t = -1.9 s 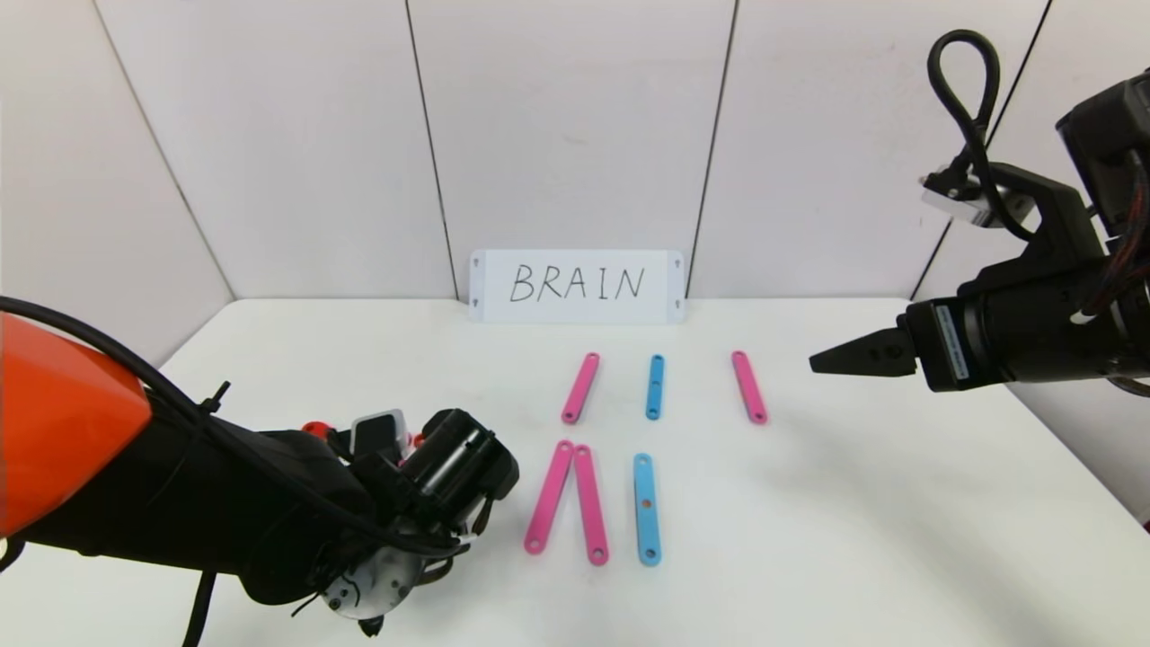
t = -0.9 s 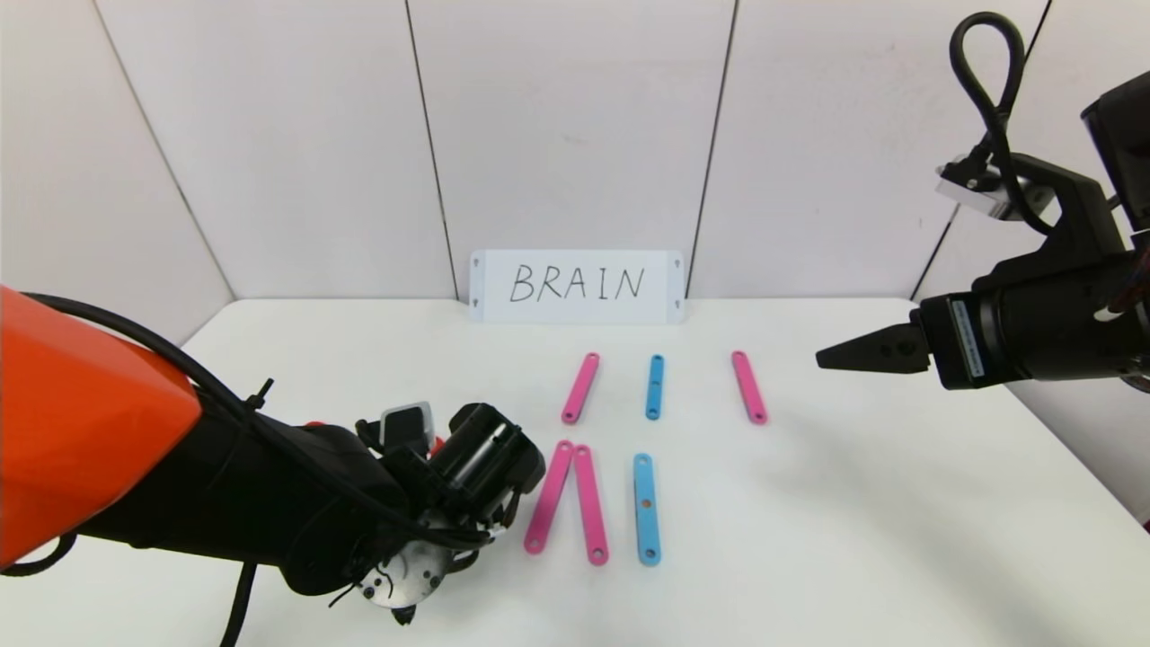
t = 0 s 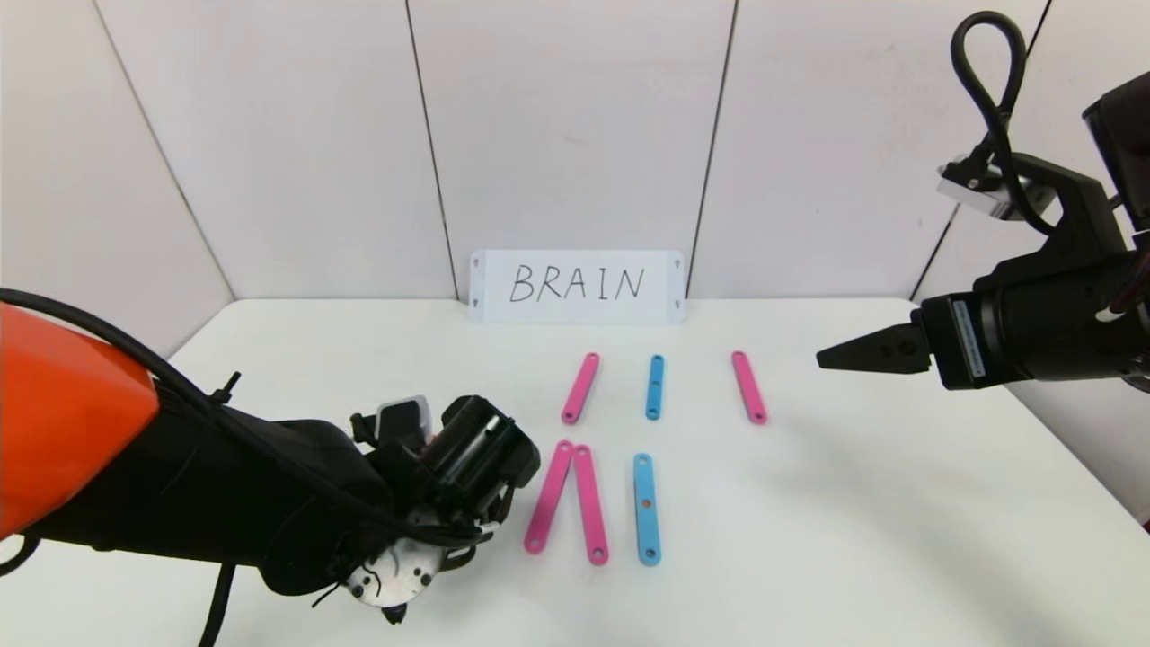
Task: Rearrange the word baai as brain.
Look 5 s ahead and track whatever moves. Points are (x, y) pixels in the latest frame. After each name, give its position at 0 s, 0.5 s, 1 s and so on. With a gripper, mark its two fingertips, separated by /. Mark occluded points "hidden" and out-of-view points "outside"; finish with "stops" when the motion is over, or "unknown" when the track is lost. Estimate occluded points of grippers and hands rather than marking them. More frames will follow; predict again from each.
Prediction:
robot's left gripper: (386, 525)/(479, 500) (380, 517)/(474, 492) (383, 531)/(475, 508) (386, 531)/(478, 508) (385, 533)/(477, 510) (383, 531)/(475, 507) (395, 526)/(486, 502) (392, 525)/(483, 501) (377, 509)/(470, 484) (344, 482)/(431, 455) (351, 485)/(436, 461)

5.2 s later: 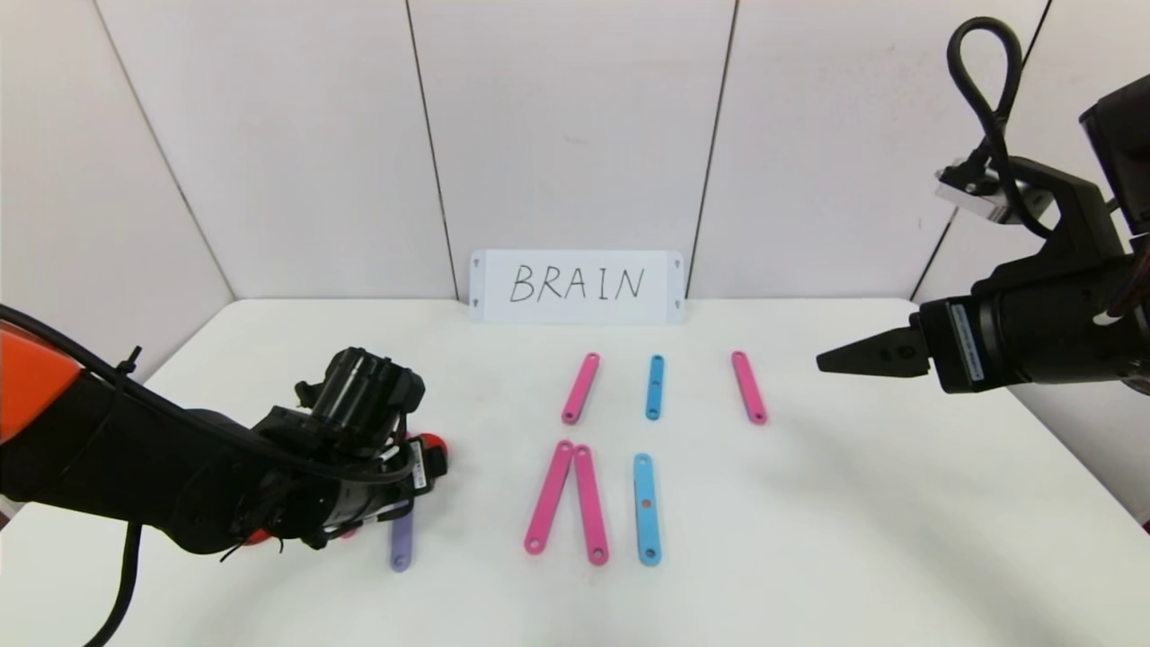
robot's left gripper: (352, 487)/(437, 463) (363, 497)/(447, 476) (365, 501)/(450, 481) (361, 497)/(447, 476) (332, 423)/(421, 412) (319, 345)/(414, 347) (292, 326)/(391, 327) (295, 325)/(392, 328) (292, 325)/(390, 327) (286, 322)/(383, 323) (285, 321)/(382, 322)
robot's right gripper: (834, 357)/(923, 343) (834, 357)/(923, 344) (833, 358)/(923, 344) (833, 357)/(923, 343) (839, 352)/(929, 339) (844, 336)/(935, 327) (827, 346)/(918, 335) (755, 325)/(836, 313) (734, 347)/(809, 335) (740, 376)/(814, 364) (737, 392)/(809, 380)

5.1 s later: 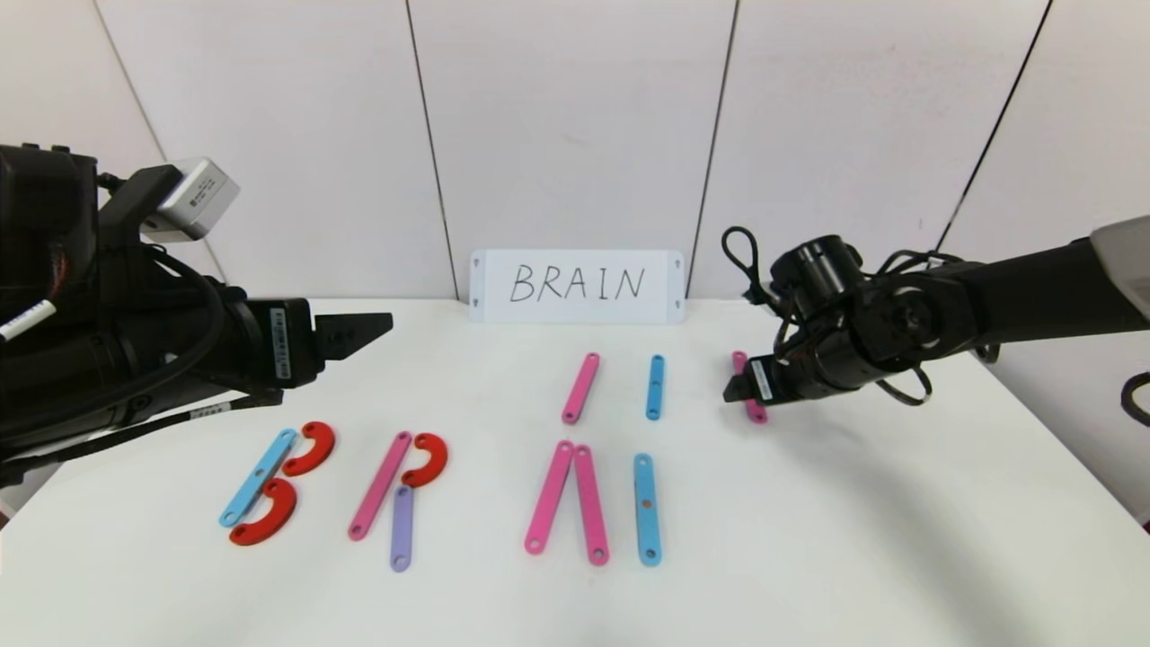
pink strip: (749, 386) (749, 386) (749, 386) (751, 387) (753, 388) (756, 383) (772, 384) (790, 400) (772, 432) (758, 446) (751, 460)
robot's right gripper: (736, 394)/(808, 381) (728, 392)/(797, 381) (729, 390)/(797, 380) (736, 390)/(790, 383) (756, 394)/(766, 393) (760, 393)/(770, 392) (767, 355)/(779, 355) (792, 404)/(806, 404) (769, 434)/(783, 435) (757, 446)/(770, 446) (750, 465)/(763, 465)

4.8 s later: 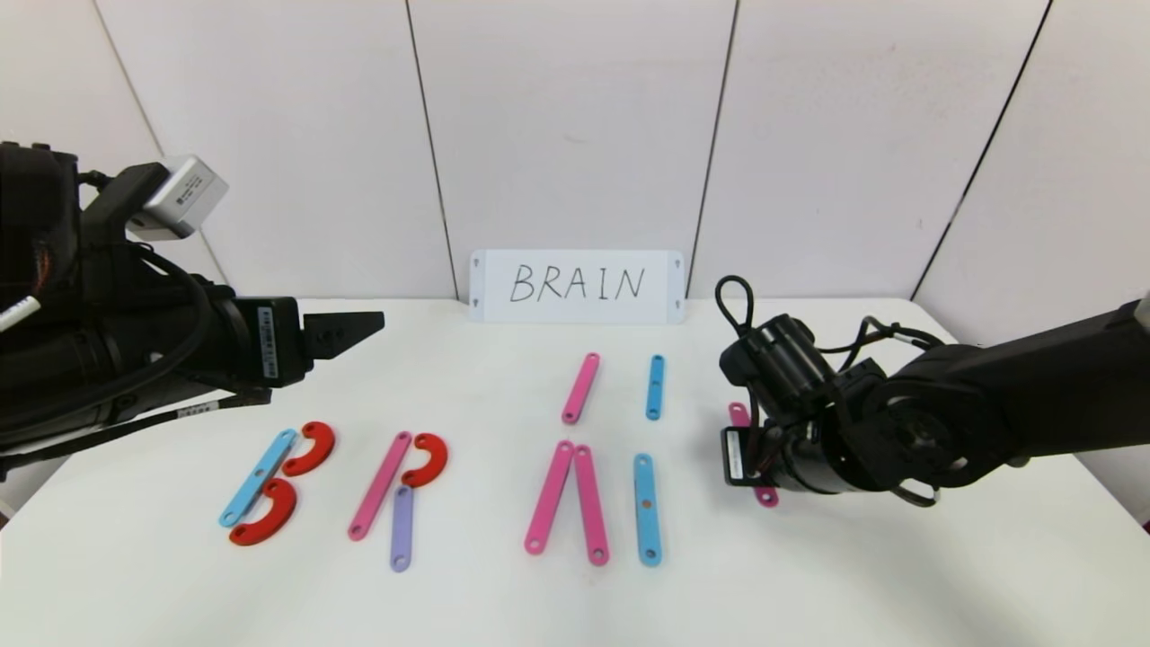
pink strip: (753, 455) (749, 468) (745, 480) (742, 489) stops
robot's right gripper: (753, 458)/(766, 458) (745, 477)/(758, 477) (742, 491)/(756, 491) (740, 495)/(754, 495) (738, 498)/(754, 498) (715, 498)/(780, 498) (688, 438)/(774, 441) (656, 379)/(733, 377) (639, 381)/(710, 379) (631, 388)/(700, 385) (629, 387)/(697, 384)

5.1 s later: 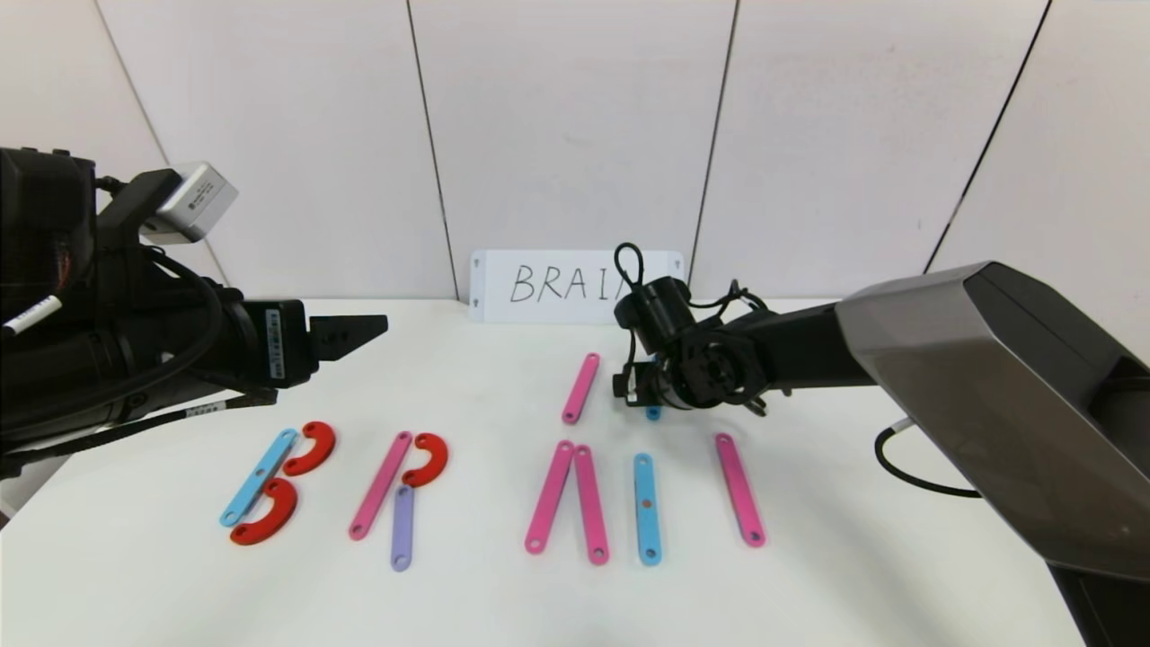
blue strip: (654, 386) (654, 386) (659, 388) (668, 387) (709, 376) (756, 363) (791, 378) (804, 434) (818, 490) (821, 502) (810, 497)
robot's right gripper: (629, 388)/(697, 385) (632, 390)/(696, 387) (657, 391)/(678, 390) (667, 389)/(677, 389) (685, 373)/(696, 373) (729, 324)/(740, 324) (809, 376)/(823, 374) (818, 446)/(833, 443) (808, 494)/(821, 490) (817, 490)/(828, 485) (805, 488)/(816, 484)

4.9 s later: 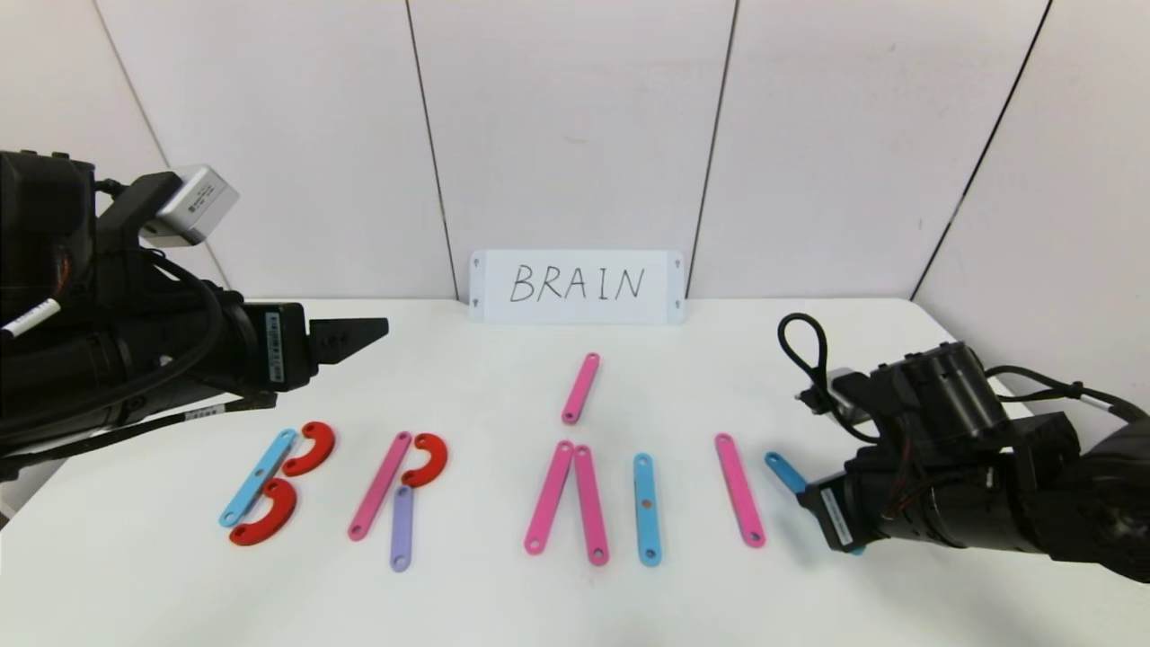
blue strip: (814, 503) (799, 481) (795, 483) (790, 485) (784, 487) stops
robot's right gripper: (811, 493)/(823, 489) (794, 472)/(805, 469) (790, 477)/(800, 473) (788, 474)/(798, 470) (782, 474)/(792, 469) (777, 478)/(786, 473) (770, 480)/(807, 460) (781, 459)/(848, 425) (696, 355)/(765, 327) (605, 359)/(677, 349) (578, 363)/(649, 351)

